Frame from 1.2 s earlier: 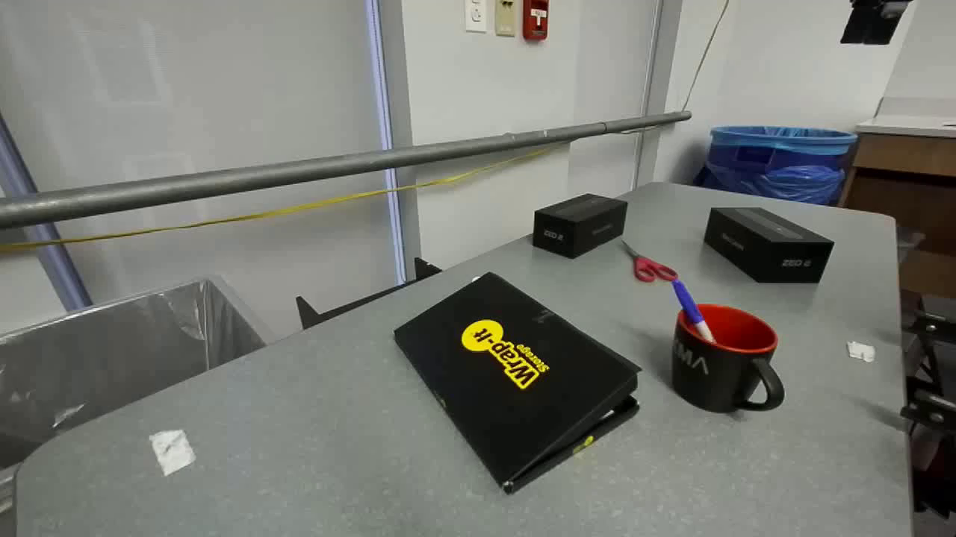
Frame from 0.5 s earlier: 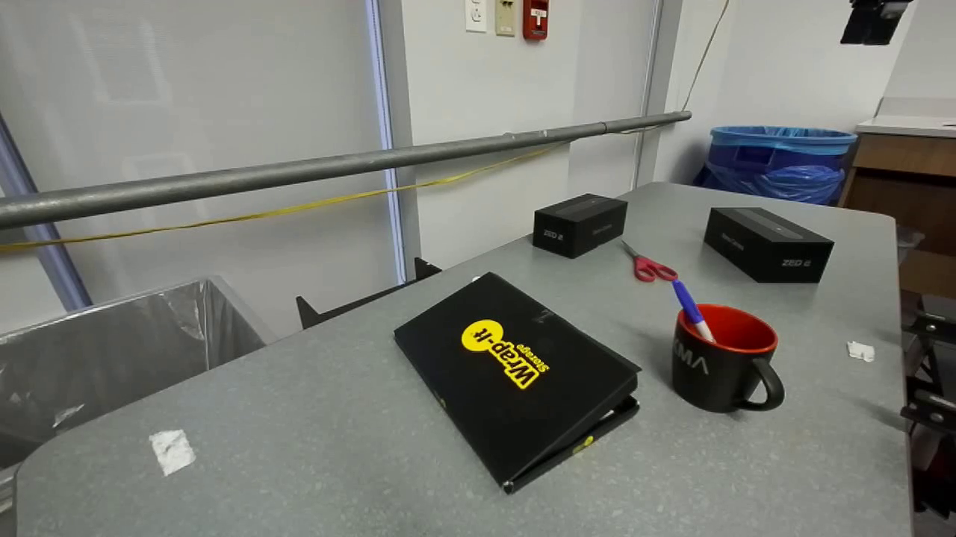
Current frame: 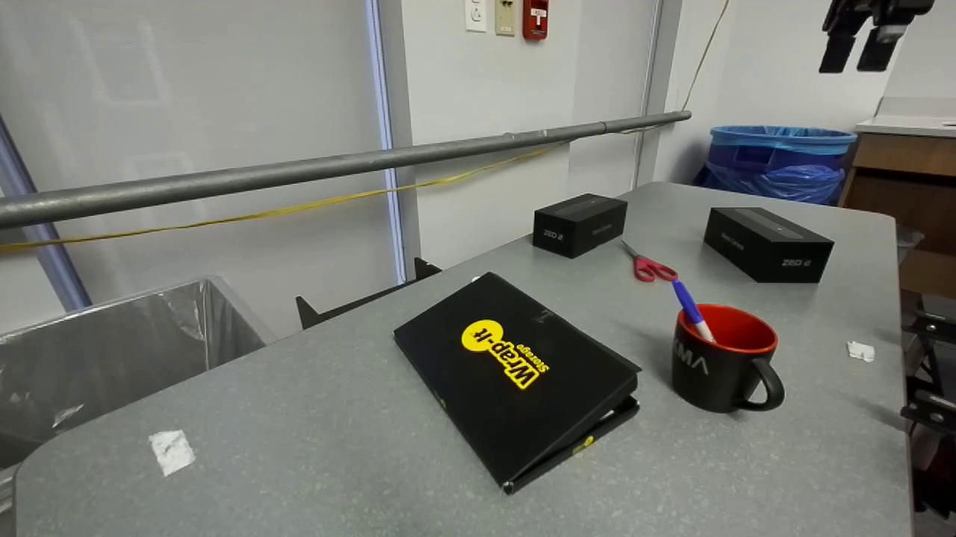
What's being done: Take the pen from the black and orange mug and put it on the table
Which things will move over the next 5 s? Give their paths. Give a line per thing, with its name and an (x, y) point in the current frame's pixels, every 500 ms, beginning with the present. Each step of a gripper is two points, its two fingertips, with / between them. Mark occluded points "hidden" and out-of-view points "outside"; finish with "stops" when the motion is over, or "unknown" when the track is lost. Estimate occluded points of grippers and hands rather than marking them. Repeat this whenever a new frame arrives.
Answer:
robot gripper: (831, 70)/(871, 69) (829, 122)/(899, 126) (827, 160)/(916, 169) (776, 203)/(840, 223) (735, 225)/(783, 251) (697, 246)/(729, 278) (685, 253)/(710, 289) (679, 273)/(697, 311) (673, 277)/(685, 303) (667, 281)/(673, 296) (669, 279)/(671, 286)

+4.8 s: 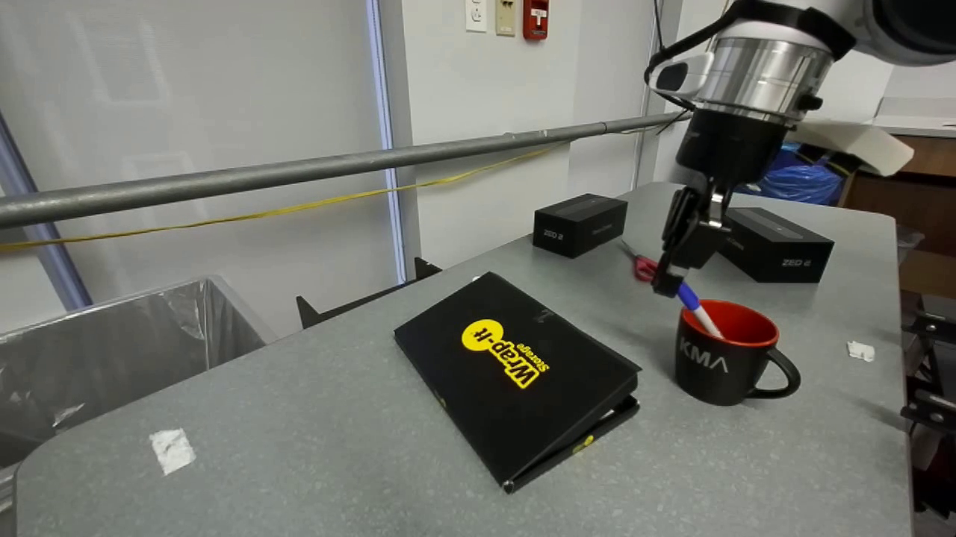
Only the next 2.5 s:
blue and white pen: (708, 324) (720, 307) (733, 290) (737, 278) (708, 288) (689, 295)
robot gripper: (663, 283)/(666, 291) (677, 273)/(679, 279) (690, 262)/(692, 267) (696, 255)/(697, 260) (672, 261)/(672, 268) (656, 265)/(656, 273)

